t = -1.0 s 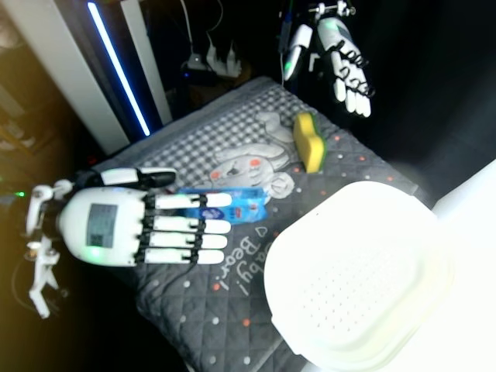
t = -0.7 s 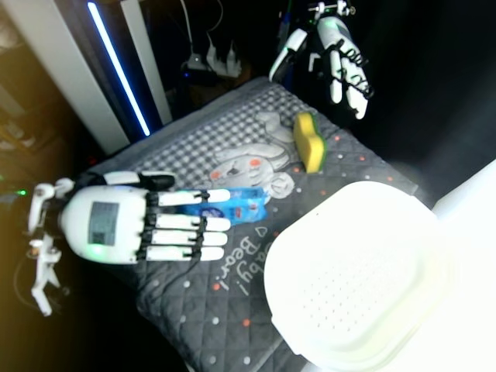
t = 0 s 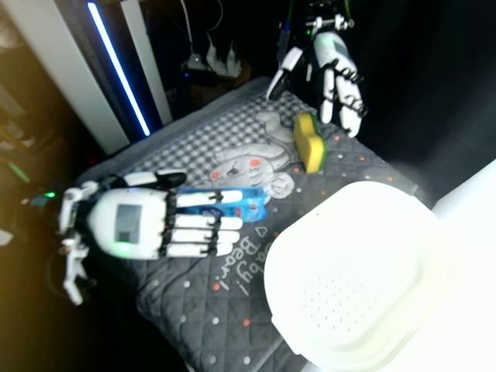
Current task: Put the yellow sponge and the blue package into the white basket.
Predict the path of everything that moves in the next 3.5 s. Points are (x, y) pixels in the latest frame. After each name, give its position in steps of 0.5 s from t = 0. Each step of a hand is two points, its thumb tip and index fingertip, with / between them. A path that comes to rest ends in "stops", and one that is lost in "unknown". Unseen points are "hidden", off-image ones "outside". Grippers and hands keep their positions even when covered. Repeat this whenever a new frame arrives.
yellow sponge: (310, 143) (309, 143) (310, 137) (333, 112) (385, 168) (399, 207) (403, 248) (401, 249)
blue package: (222, 205) (222, 205) (220, 203) (267, 174) (312, 225) (333, 260) (340, 288) (340, 294)
left robot hand: (186, 177)/(242, 196) (192, 187)/(249, 201) (203, 193)/(248, 198) (252, 153)/(299, 167) (316, 210)/(353, 223) (338, 234)/(385, 253) (303, 192)/(394, 221) (220, 141)/(294, 143)
right robot hand: (268, 99)/(325, 122) (277, 130)/(318, 155) (296, 136)/(302, 154) (317, 97)/(316, 111) (362, 173)/(379, 187) (366, 206)/(402, 226) (329, 165)/(432, 193) (281, 99)/(361, 97)

